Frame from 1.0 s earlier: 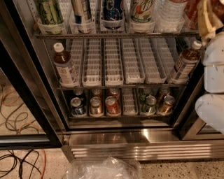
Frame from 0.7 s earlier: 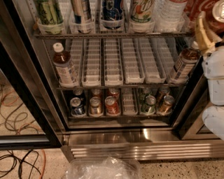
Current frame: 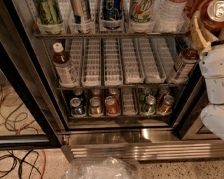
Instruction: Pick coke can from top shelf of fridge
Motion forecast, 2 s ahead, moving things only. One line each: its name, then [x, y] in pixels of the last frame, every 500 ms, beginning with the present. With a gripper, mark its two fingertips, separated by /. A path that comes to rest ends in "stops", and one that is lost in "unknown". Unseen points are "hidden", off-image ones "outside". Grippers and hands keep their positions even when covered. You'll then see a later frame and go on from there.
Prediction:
red coke can: [212, 16] [200, 25] [189, 40] [177, 57] [166, 75]
robot gripper: [193, 18]/[222, 12] [180, 30]/[213, 16] [168, 46]/[201, 28] [158, 64]/[187, 44] [148, 82]/[174, 60]

